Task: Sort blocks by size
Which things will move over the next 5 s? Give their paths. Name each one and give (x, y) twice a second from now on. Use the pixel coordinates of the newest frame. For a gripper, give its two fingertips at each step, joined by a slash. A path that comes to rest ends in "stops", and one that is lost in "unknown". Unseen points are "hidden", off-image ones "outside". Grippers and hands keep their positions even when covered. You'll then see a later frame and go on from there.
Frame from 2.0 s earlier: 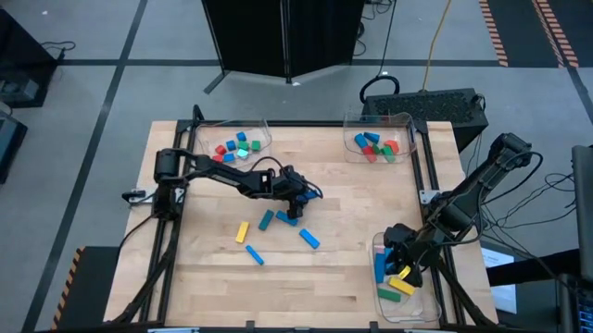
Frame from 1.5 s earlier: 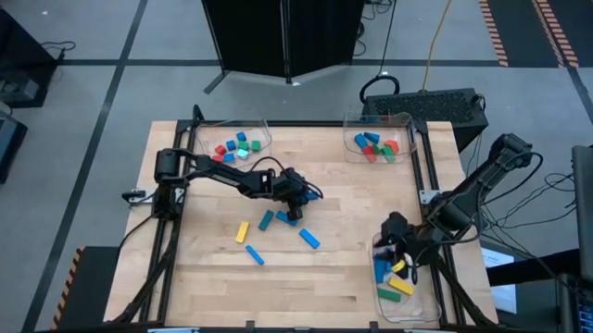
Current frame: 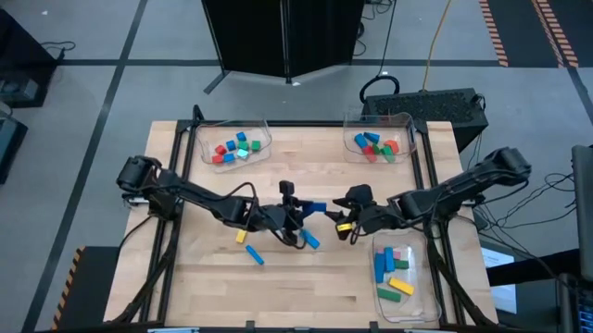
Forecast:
dark blue long block: (315, 207) (316, 212) (318, 216) (327, 217) (351, 232) (380, 249) (402, 264) hidden hidden (407, 274) (409, 273)
robot's left gripper: (313, 203)/(313, 209) (314, 212)/(314, 218) (313, 212)/(313, 218) (312, 209)/(312, 220) (311, 206)/(311, 218) (311, 204)/(312, 215) (311, 204)/(312, 215) (311, 204)/(311, 215) (303, 205)/(302, 216) (278, 203)/(280, 214) (266, 211)/(272, 221)
robot's right gripper: (325, 212)/(333, 202) (313, 218)/(318, 208) (314, 217)/(315, 216) (324, 218)/(325, 216) (349, 223)/(350, 221) (382, 239)/(383, 236) (406, 269)/(406, 267) (412, 278)/(415, 273) (410, 268)/(412, 264) (377, 239)/(379, 235) (363, 225)/(364, 220)

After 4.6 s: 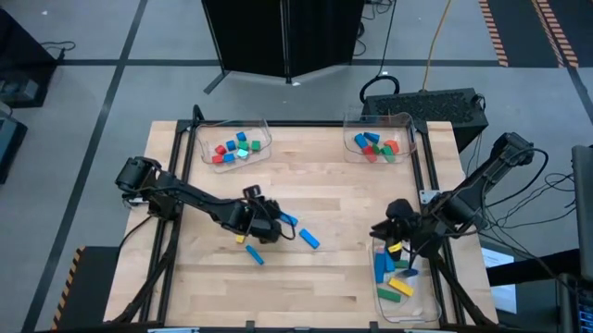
robot's left gripper: (271, 202)/(274, 213) (265, 211)/(271, 221) (264, 214)/(272, 224) (264, 216)/(270, 228) (266, 219)/(268, 224) (269, 218)/(270, 223) (271, 218)/(273, 224) (272, 220)/(274, 226) (274, 225)/(276, 230) (278, 237)/(278, 243) (292, 242)/(291, 248)
robot's right gripper: (371, 234)/(372, 230) (362, 225)/(364, 220) (359, 229)/(360, 224) (358, 227)/(360, 222) (349, 226)/(351, 221) (343, 227)/(346, 222) (336, 227)/(338, 222) (337, 230)/(337, 224) (329, 241)/(328, 234) (316, 245)/(313, 237) (307, 249)/(304, 241)

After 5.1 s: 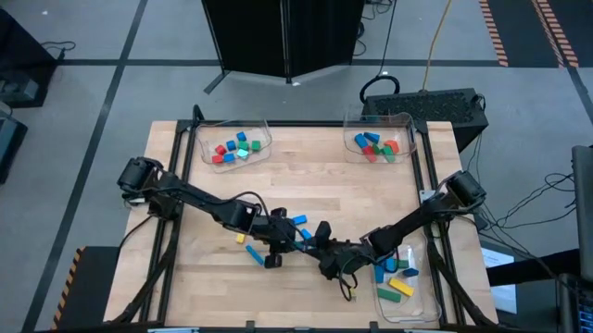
teal long block: (299, 245) (302, 246) (305, 242) (314, 238) (347, 237) (379, 264) (395, 277) stops
robot's left gripper: (294, 242)/(293, 248) (298, 245)/(298, 251) (299, 241)/(299, 247) (295, 234)/(295, 240) (288, 222)/(288, 229) (294, 221)/(293, 228) (294, 218)/(293, 225) (290, 217)/(289, 225) (290, 217)/(290, 225) (290, 211)/(291, 230) (291, 211)/(293, 229)
robot's right gripper: (305, 250)/(302, 241) (302, 249)/(300, 242) (303, 246)/(302, 244) (315, 239)/(315, 237) (351, 233)/(351, 230) (383, 263)/(383, 260) (398, 277)/(397, 274) (398, 284)/(398, 279) (392, 276)/(393, 264) (384, 266)/(383, 255) (369, 240)/(371, 228)

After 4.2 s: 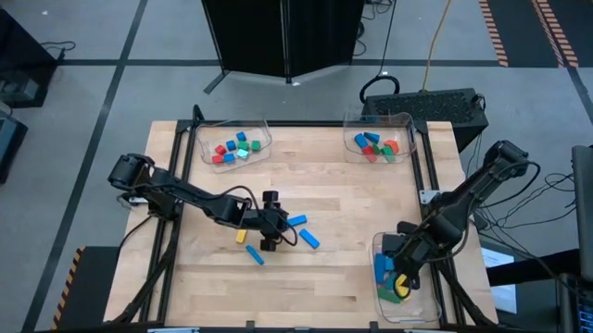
blue long block: (296, 221) (296, 221) (296, 222) (296, 222) (303, 225) (309, 227) (310, 230) (310, 230) (310, 230) (312, 230) (323, 226)
robot's left gripper: (289, 214)/(288, 228) (290, 210)/(292, 229) (291, 213)/(294, 228) (293, 218)/(294, 225) (298, 213)/(300, 219) (305, 223)/(306, 229) (307, 227)/(308, 233) stops
robot's right gripper: (395, 272)/(395, 260) (375, 258)/(375, 246) (365, 231)/(368, 219) (360, 220)/(365, 209) (350, 223)/(355, 214) (327, 227)/(332, 215) (312, 234)/(316, 220) (311, 233)/(314, 224) (312, 232)/(313, 228) (313, 233)/(314, 229) (324, 225)/(325, 222)

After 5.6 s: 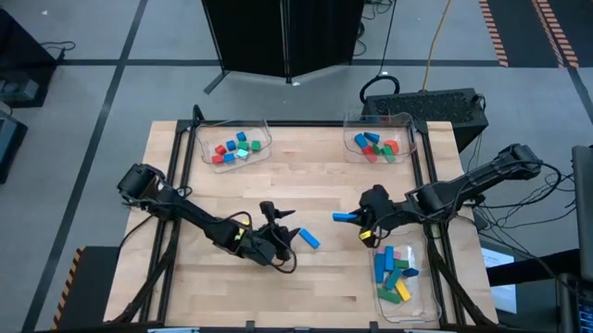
blue long block: (346, 217) (361, 229) (376, 253) (390, 267) (398, 273) (403, 276) (406, 280) (410, 285) stops
robot's left gripper: (295, 210)/(301, 227) (297, 212)/(301, 229) (296, 208)/(300, 225) (296, 208)/(300, 225) (296, 208)/(299, 225) (293, 208)/(297, 225) (286, 216)/(288, 233) (252, 224)/(255, 240) (238, 219)/(249, 231) (238, 222)/(249, 232) (238, 226)/(245, 236)
robot's right gripper: (347, 219)/(348, 216) (364, 230)/(364, 227) (380, 254)/(380, 250) (396, 265)/(396, 262) (407, 272)/(406, 269) (410, 276)/(410, 272) (407, 271)/(410, 261) (392, 267)/(392, 257) (377, 256)/(377, 245) (373, 249)/(373, 238) (370, 247)/(371, 236)

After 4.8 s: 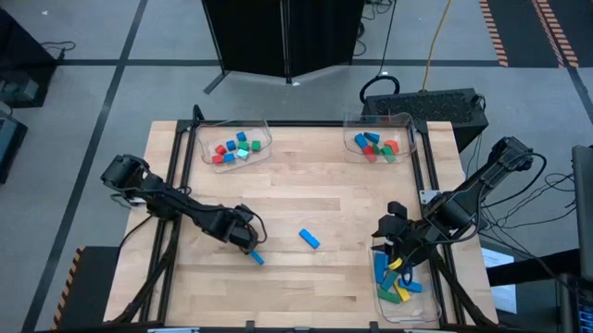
yellow long block: hidden hidden hidden hidden hidden (285, 238) (289, 236) (291, 236) (309, 237) (327, 237) (357, 248)
robot's left gripper: (238, 224)/(247, 234) (237, 229)/(242, 239) (224, 227)/(226, 238) (228, 227)/(229, 230) (259, 232)/(259, 234) (282, 237)/(283, 240) (285, 237)/(285, 240) (288, 236)/(288, 239) (288, 234)/(288, 240) (287, 234)/(287, 240) (291, 218)/(291, 226)
robot's right gripper: (371, 248)/(372, 237) (370, 247)/(371, 236) (370, 246)/(371, 235) (360, 236)/(363, 226) (333, 237)/(335, 226) (307, 241)/(309, 230) (297, 239)/(297, 229) (294, 239)/(294, 230) (295, 236)/(295, 234) (312, 237)/(312, 235) (360, 248)/(360, 245)

